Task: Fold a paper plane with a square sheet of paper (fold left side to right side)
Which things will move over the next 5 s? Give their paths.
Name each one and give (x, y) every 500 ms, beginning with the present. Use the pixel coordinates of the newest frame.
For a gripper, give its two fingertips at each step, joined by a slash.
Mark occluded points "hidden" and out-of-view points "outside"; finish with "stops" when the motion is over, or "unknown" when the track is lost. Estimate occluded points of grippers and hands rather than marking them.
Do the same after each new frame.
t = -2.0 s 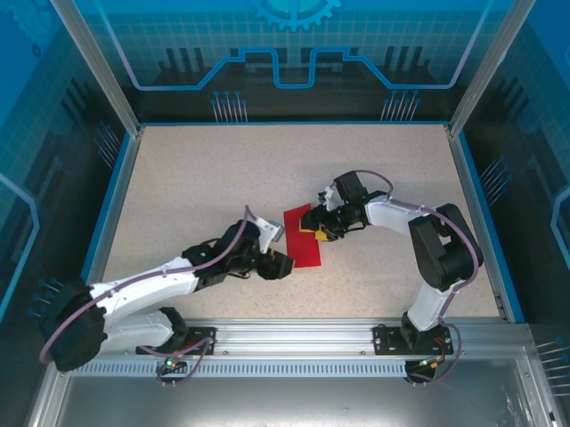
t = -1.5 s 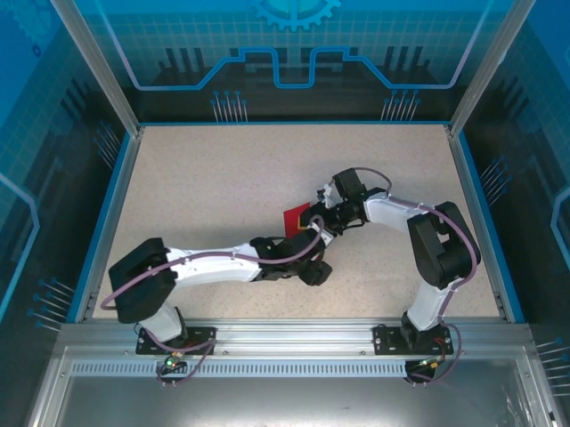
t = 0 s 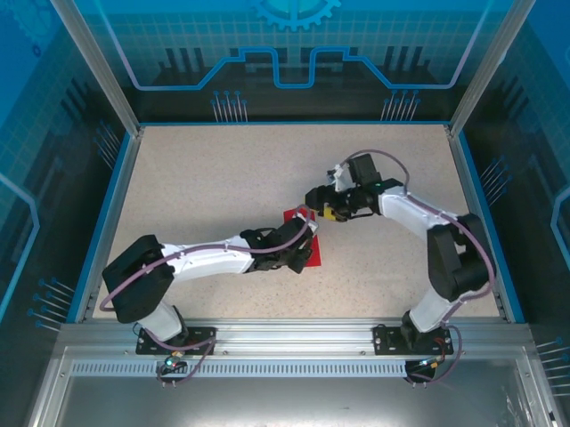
robot's left gripper: (302, 246)/(302, 246) (294, 242)/(294, 242) (288, 241)/(288, 241) stops
robot's right gripper: (304, 204)/(318, 213) (322, 237)/(327, 239) (316, 256)/(316, 256) (317, 257)/(317, 257) (317, 258)/(317, 258) (317, 258)/(317, 258) (317, 258)/(317, 258) (317, 258)/(317, 258) (316, 258)/(317, 258) (308, 241)/(309, 242) (297, 236)/(298, 237)

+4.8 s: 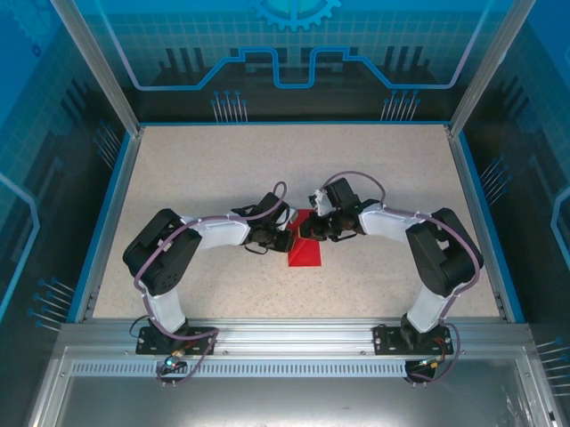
robot's left gripper: (288, 241)/(288, 241) (289, 241)/(289, 241) (290, 240)/(290, 240) (291, 240)/(291, 240) (285, 236)/(291, 238) (297, 250)/(301, 250) (298, 259)/(302, 259) (296, 259)/(300, 259) (293, 262)/(296, 262) (296, 256)/(299, 256) (293, 258)/(295, 258)
robot's right gripper: (299, 233)/(300, 234) (298, 239)/(299, 240) (302, 243)/(303, 243) (304, 244)/(305, 245) stops

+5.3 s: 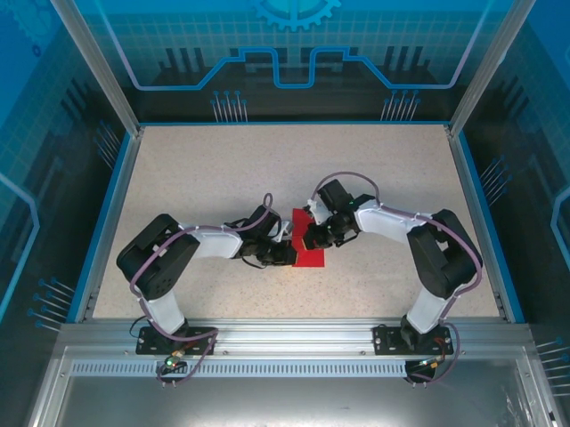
robot's left gripper: (294, 258)/(295, 258) (294, 258)/(295, 258) (294, 257)/(296, 257) (294, 258)/(296, 257) (295, 258)/(296, 258) (295, 257)/(296, 257) (296, 256)/(298, 256) (302, 253)/(303, 253) (296, 258)/(298, 258) (283, 264)/(286, 264) (285, 237)/(295, 236)
robot's right gripper: (305, 245)/(305, 245) (300, 252)/(300, 252) (303, 252)/(303, 252) (317, 244)/(317, 244) (332, 233)/(333, 233) (314, 238)/(314, 238) (315, 244)/(315, 244) (315, 244)/(315, 244) (315, 244)/(315, 244) (312, 243)/(315, 243) (326, 227)/(342, 229)

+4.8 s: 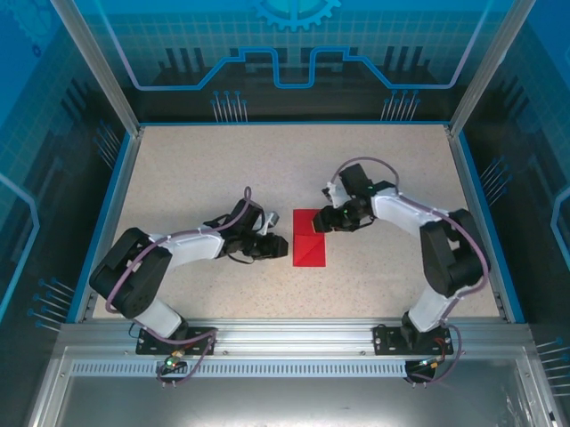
red folded paper: (309, 238) (309, 238) (309, 237) (309, 232) (310, 223) (303, 207) (290, 185) (286, 178) (287, 197) (280, 224) (288, 241)
robot's left gripper: (278, 249)/(287, 248) (291, 237)/(300, 236) (296, 234)/(297, 234) (292, 236)/(293, 236) (278, 229)/(292, 227) (253, 195)/(267, 192) (264, 183)/(271, 183) (275, 182)/(276, 183) (287, 208)/(287, 208) (269, 228)/(271, 229) (294, 245)/(296, 246)
robot's right gripper: (315, 227)/(327, 227) (328, 238)/(343, 241) (322, 236)/(335, 241) (309, 236)/(320, 240) (310, 232)/(310, 232) (317, 179)/(317, 179) (297, 177)/(297, 177) (293, 180)/(293, 180) (356, 184)/(379, 189) (384, 202)/(415, 208) (385, 208)/(417, 213)

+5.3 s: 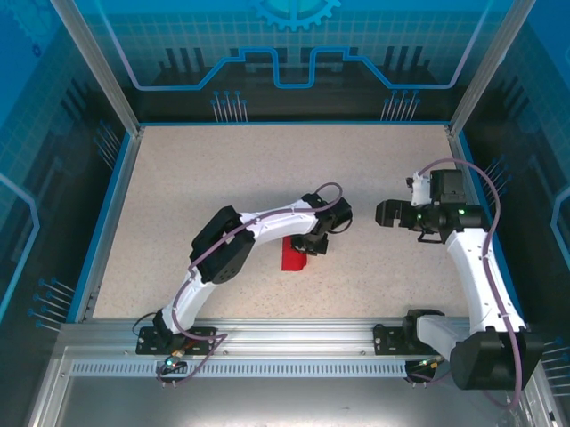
red folded paper: (297, 241) (300, 241) (304, 241) (304, 241) (305, 240) stops
robot's left gripper: (302, 245)/(306, 246) (305, 240)/(324, 242) (271, 235)/(290, 229) (278, 240)/(295, 234) (280, 247)/(294, 241) (285, 248)/(296, 244) (290, 248)/(294, 246) (295, 247)/(295, 247) (296, 246)/(297, 245) (297, 246)/(297, 246) (291, 247)/(295, 245)
robot's right gripper: (381, 210)/(412, 216) (366, 218)/(394, 222) (319, 230)/(331, 231) (306, 222)/(315, 222) (309, 224)/(316, 223) (309, 224)/(316, 224) (308, 224)/(315, 224) (310, 226)/(324, 222) (303, 285)/(317, 266) (295, 270)/(304, 258) (300, 264)/(300, 264)

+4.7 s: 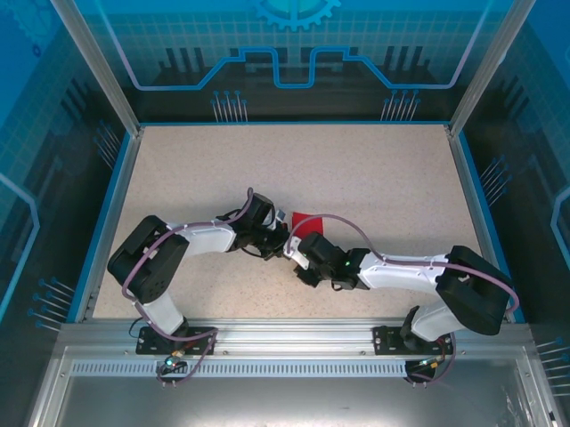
robot's left gripper: (297, 246)/(297, 246) (286, 240)/(291, 238) (302, 227)/(303, 227) (304, 235)/(305, 235) stops
robot's right gripper: (297, 264)/(300, 261) (302, 266)/(302, 266) (299, 270)/(299, 270) (306, 262)/(306, 262) (316, 254)/(316, 254) (318, 252)/(318, 252) stops

